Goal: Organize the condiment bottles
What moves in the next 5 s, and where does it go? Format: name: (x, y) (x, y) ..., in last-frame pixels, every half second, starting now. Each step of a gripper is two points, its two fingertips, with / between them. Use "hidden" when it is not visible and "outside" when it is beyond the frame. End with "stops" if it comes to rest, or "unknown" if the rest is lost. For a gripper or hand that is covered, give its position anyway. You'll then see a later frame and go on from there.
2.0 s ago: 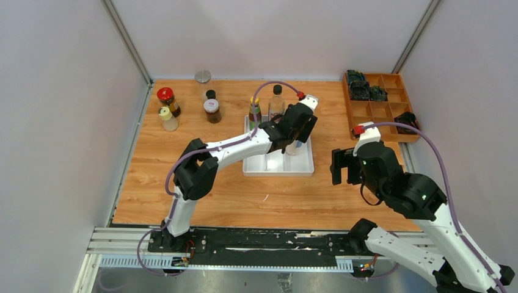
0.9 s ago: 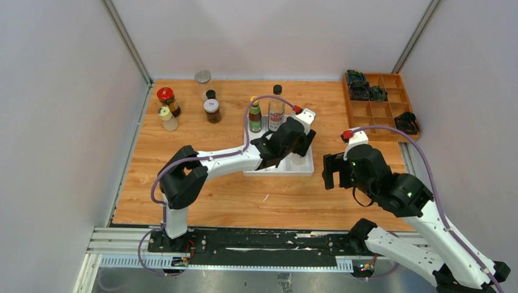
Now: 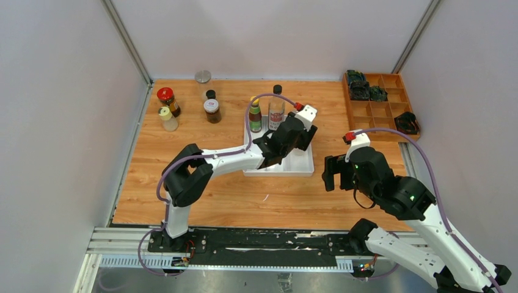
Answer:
robot's left gripper: (298, 128)/(310, 135) (293, 128)/(313, 139) (270, 126)/(295, 138) (206, 88)/(230, 85) (194, 66)/(216, 61) (194, 80)/(214, 76) (195, 82)/(214, 77) (198, 85)/(214, 81) (198, 86)/(212, 82) (193, 97)/(208, 93) (184, 114)/(200, 109)
robot's right gripper: (323, 175)/(349, 168) (322, 175)/(348, 169) (321, 176)/(347, 170) (317, 177)/(341, 170) (312, 178)/(337, 170) (307, 176)/(330, 167) (307, 178)/(330, 168) (305, 178)/(328, 169) stops

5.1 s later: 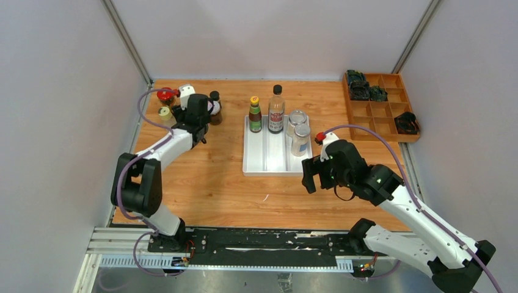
glass jar with flat silver lid: hidden (223, 147) (233, 153) (254, 152) hidden hidden hidden (298, 155) (300, 154) stops
robot's left gripper: (185, 120)/(200, 115) (212, 137)/(229, 136) (224, 143)/(242, 146) (247, 137)/(265, 144) (279, 142)/(294, 153) (302, 142)/(316, 154) (300, 136)/(314, 146) (296, 142)/(310, 152) (298, 144)/(311, 154) (290, 152)/(310, 165) (225, 118)/(251, 120)
robot's right gripper: (303, 181)/(326, 172) (304, 180)/(326, 170) (306, 180)/(329, 170) (310, 173)/(334, 163) (328, 170)/(354, 162) (330, 175)/(357, 166) (328, 178)/(354, 169) (325, 180)/(351, 170) (324, 180)/(349, 171) stops

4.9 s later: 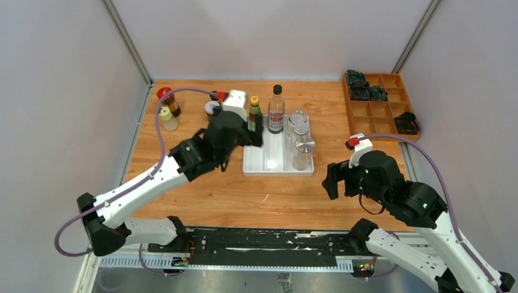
brown jar with white lid: (214, 113) (214, 113) (214, 113) (214, 113) (214, 113) (214, 113) (218, 128) (223, 145) (236, 146) (257, 135) (272, 137)
robot's left gripper: (238, 124)/(264, 128) (202, 109)/(223, 107) (205, 103)/(224, 101) (203, 112)/(221, 109) (204, 109)/(220, 107) (206, 108)/(220, 106) (203, 119)/(218, 117) (215, 141)/(230, 141) (217, 141)/(233, 143) (244, 125)/(261, 129) (268, 127)/(283, 132)

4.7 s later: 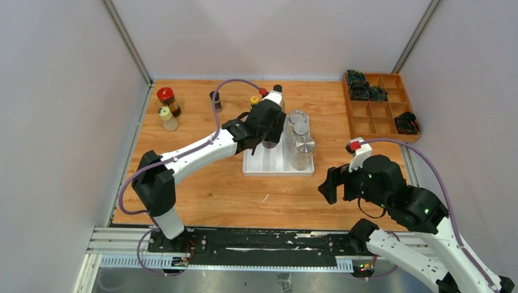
robot's left gripper: (262, 127)/(278, 132) (269, 129)/(284, 134) (268, 129)/(282, 134) (269, 129)/(284, 133) (267, 130)/(285, 135) (248, 138)/(268, 143) (205, 119)/(226, 118) (203, 96)/(220, 94) (207, 96)/(222, 95) stops

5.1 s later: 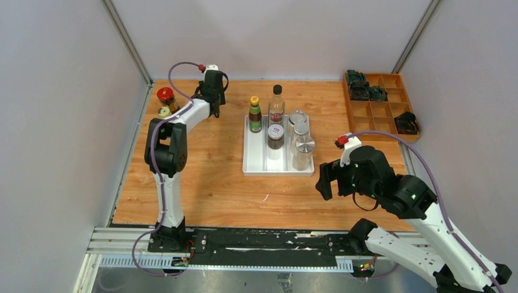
small black-capped spice bottle: hidden (216, 128) hidden (280, 151) (279, 151) (275, 156) hidden (276, 155) stops
robot's left gripper: (209, 99)/(218, 98) (215, 127)/(225, 126) (252, 154)/(263, 158) (282, 147)/(291, 152) (279, 141)/(288, 146) (274, 147)/(283, 152) (267, 151)/(283, 159) (233, 133)/(258, 138) (185, 98)/(207, 94) (175, 91)/(195, 85) (170, 92)/(188, 86)

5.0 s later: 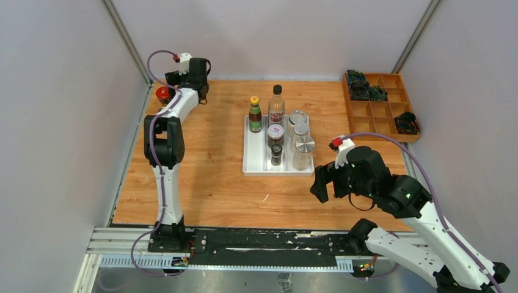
robot's left gripper: (169, 92)/(188, 86) (158, 94)/(176, 85) (164, 95)/(182, 87) (161, 95)/(179, 86) (153, 97)/(171, 87) (142, 103)/(158, 92) (146, 105)/(161, 95) (145, 103)/(160, 94) (147, 100)/(160, 92) (155, 95)/(168, 87) (163, 95)/(176, 88)
robot's right gripper: (311, 189)/(332, 178) (307, 188)/(328, 177) (301, 189)/(321, 178) (295, 190)/(315, 179) (294, 190)/(314, 179) (293, 190)/(312, 180) (289, 190)/(309, 179) (288, 190)/(307, 180) (286, 190)/(305, 180) stops

